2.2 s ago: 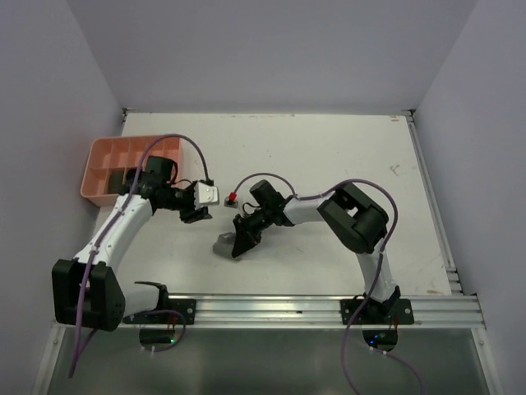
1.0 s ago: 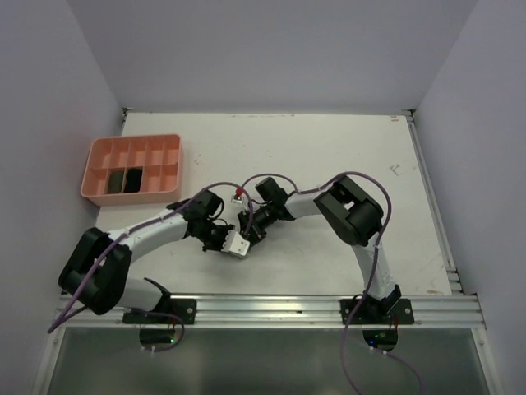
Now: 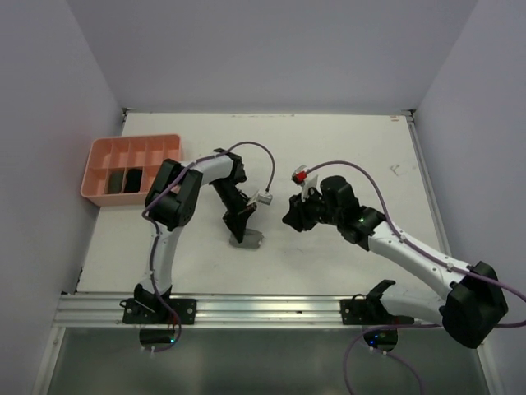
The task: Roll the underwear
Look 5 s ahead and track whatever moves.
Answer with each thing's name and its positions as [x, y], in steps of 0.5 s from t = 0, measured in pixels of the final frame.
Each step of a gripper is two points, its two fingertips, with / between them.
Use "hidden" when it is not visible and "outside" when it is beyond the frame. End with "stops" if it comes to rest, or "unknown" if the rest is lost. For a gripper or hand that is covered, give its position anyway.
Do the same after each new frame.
grey underwear: [247, 239] [242, 248] [240, 248] [238, 248] [233, 246] [230, 245] [230, 244] [231, 245] [233, 245] hidden [247, 242]
robot's left gripper: [242, 242]/[242, 242] [239, 248]/[239, 248] [239, 248]/[239, 248] [235, 247]/[235, 247] [234, 172]/[235, 181] [193, 106]/[208, 138] [214, 219]/[214, 240] [226, 237]/[224, 255] [232, 242]/[229, 257] [237, 243]/[236, 253] [244, 241]/[243, 249]
robot's right gripper: [283, 220]/[289, 215] [251, 252]/[255, 236] [243, 259]/[245, 243] [240, 251]/[240, 250] [237, 249]/[237, 248] [234, 246]/[234, 246] [235, 245]/[235, 245] [236, 247]/[236, 247] [237, 250]/[238, 250] [241, 248]/[242, 248] [262, 215]/[272, 216]

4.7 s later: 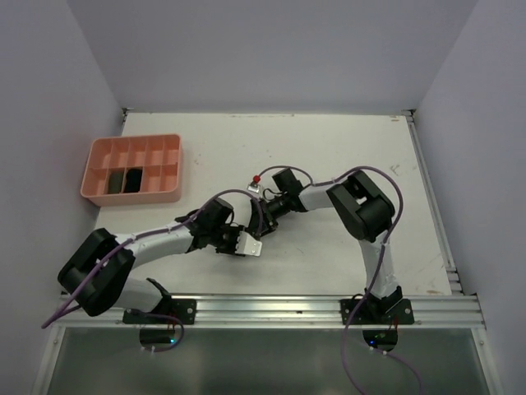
grey underwear: hidden [246, 237] [215, 177] [183, 130] hidden hidden hidden [154, 178] stops
robot's left gripper: [242, 241]/[240, 250] [244, 236]/[245, 244] [228, 171]/[234, 174] [142, 134]/[151, 135] [131, 166]/[139, 167] [136, 167]/[143, 169] [146, 169]/[154, 171] [149, 173]/[156, 174] [151, 176]/[159, 178] [149, 188]/[156, 188] [151, 188]/[158, 188]
robot's right gripper: [247, 239]/[252, 240] [279, 196]/[297, 197] [291, 198]/[311, 200] [292, 195]/[313, 195] [293, 196]/[314, 196] [295, 199]/[317, 199] stops

